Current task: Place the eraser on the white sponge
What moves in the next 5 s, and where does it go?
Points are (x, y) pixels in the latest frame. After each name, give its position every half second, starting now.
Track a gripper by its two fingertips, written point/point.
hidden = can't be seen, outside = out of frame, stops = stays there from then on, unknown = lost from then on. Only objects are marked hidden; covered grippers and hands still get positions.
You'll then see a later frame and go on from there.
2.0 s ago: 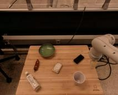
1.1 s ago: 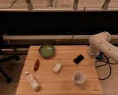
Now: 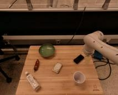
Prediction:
robot's right gripper: (86, 63)/(82, 52) (85, 63)/(80, 51) (84, 62)/(79, 51) (84, 63)/(78, 52) (84, 63)/(78, 53) (85, 62)/(78, 52) (84, 61)/(77, 52) (84, 62)/(77, 54) (82, 61)/(78, 57) (80, 60)/(79, 59) (80, 59)/(80, 58)

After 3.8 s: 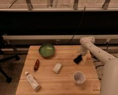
black eraser: (79, 59) (79, 59) (78, 59) (78, 59) (78, 59) (77, 59) (77, 59) (77, 59) (76, 59) (75, 59) (74, 60)
robot's right gripper: (82, 62)/(77, 55) (80, 60)/(79, 58) (80, 59)/(80, 58) (80, 58)/(80, 58) (80, 58)/(80, 57) (80, 57)/(79, 57) (80, 57)/(79, 57) (79, 57)/(78, 57) (78, 58)/(77, 57) (76, 58)/(76, 57) (75, 58)/(74, 58)

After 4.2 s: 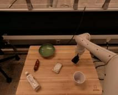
black eraser: (76, 59) (75, 59) (73, 60) (72, 60) (71, 61) (69, 61) (68, 62) (66, 62) (65, 62) (64, 63) (62, 63)
robot's right gripper: (77, 58)/(77, 57) (76, 58)/(75, 58) (74, 58)/(74, 58) (72, 59)/(71, 58) (71, 60)/(70, 59) (69, 60)/(69, 60) (67, 61)/(67, 60) (66, 61)/(66, 61) (65, 62)/(64, 61) (64, 62)/(63, 61) (63, 61)/(62, 61)

